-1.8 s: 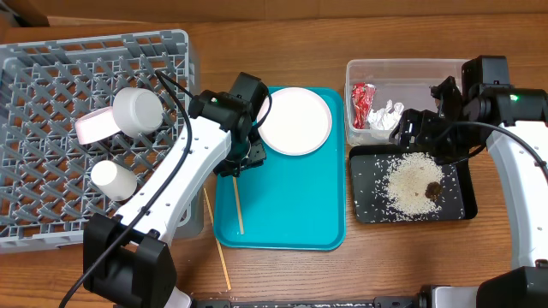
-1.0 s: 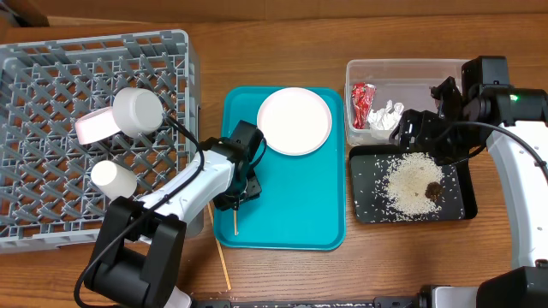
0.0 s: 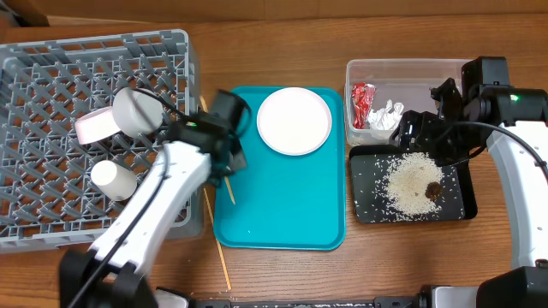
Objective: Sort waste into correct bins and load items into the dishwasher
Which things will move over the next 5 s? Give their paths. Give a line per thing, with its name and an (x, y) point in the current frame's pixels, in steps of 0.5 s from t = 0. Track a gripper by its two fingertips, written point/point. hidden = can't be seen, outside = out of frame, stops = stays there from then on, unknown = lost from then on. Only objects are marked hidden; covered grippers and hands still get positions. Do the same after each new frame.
wooden chopstick: (218, 150) (169, 131) hidden hidden hidden hidden hidden hidden hidden hidden hidden
robot's left gripper: (221, 166)/(222, 166) (167, 145)/(174, 144) (192, 191)/(212, 185) (215, 227)/(237, 221) (207, 267)/(229, 259) (208, 260)/(227, 252) (207, 263)/(228, 257) (216, 262)/(238, 258) (221, 274)/(244, 268) (209, 276)/(233, 269) (194, 250)/(218, 241)

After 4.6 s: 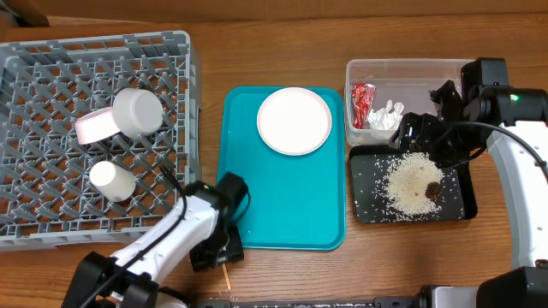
wooden chopstick: (218, 239) (218, 239) (218, 239) (218, 239) (218, 239) (218, 238) (220, 238) (222, 240) (185, 168) (149, 96) (169, 120)
robot's left gripper: (208, 271)/(232, 264) (190, 249)/(214, 239) (207, 255)/(232, 251) (210, 267)/(237, 261) (209, 270)/(245, 260) (212, 270)/(248, 259) (227, 265)/(233, 263) (229, 267)/(229, 267) (221, 224)/(221, 224) (147, 134)/(147, 134) (154, 149)/(167, 154)

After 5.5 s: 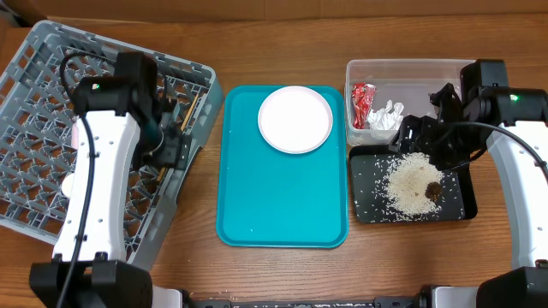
wooden chopstick: (177, 139) (177, 139) (174, 131) (169, 120) (167, 115) (177, 110) (182, 108) stops
grey dish rack: (93, 144) (94, 144) (90, 147) (85, 151) (86, 152) (98, 147) (104, 145) stops
robot's left gripper: (144, 158)/(184, 163) (154, 205)/(185, 205) (166, 201)/(168, 201) (180, 174)/(180, 174) (186, 161)/(186, 161) (205, 158)/(206, 158) (180, 157)/(200, 156) (96, 195)/(97, 194) (63, 249)/(63, 249) (64, 254)/(64, 254) (60, 247)/(60, 246)

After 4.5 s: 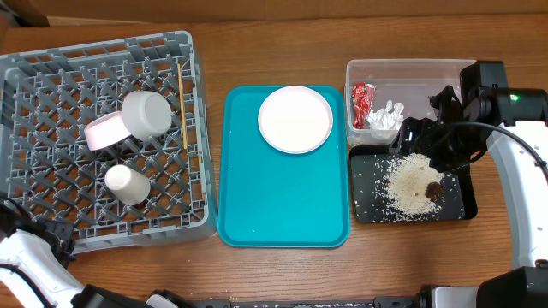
pale pink plate: (295, 120) (295, 120) (295, 120) (295, 120) (295, 120) (295, 120) (295, 120) (280, 132) (248, 121) (201, 92) (192, 111)
robot's left gripper: (64, 255)/(64, 255) (61, 247)/(61, 246) (59, 240)/(59, 240) (58, 236)/(58, 236) (85, 199)/(90, 186) (200, 113)/(244, 116) (280, 113)/(314, 133) (303, 159)/(305, 160) (293, 125)/(293, 125) (208, 84)/(208, 84) (187, 105)/(213, 94)

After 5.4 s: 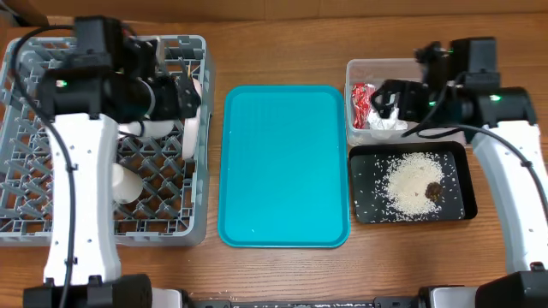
robot's left gripper: (154, 108)/(199, 102) (153, 156)/(204, 149) (133, 197)/(188, 196) (138, 225)/(191, 224) (138, 226)/(191, 224) (138, 226)/(191, 224) (138, 226)/(191, 224) (138, 226)/(191, 224) (151, 198)/(200, 197) (166, 181)/(210, 182) (158, 182)/(203, 181)
robot's right gripper: (371, 101)/(410, 104) (373, 123)/(417, 124) (405, 169)/(456, 168) (406, 174)/(457, 173) (422, 172)/(476, 169) (408, 167)/(456, 162) (398, 174)/(443, 171) stops

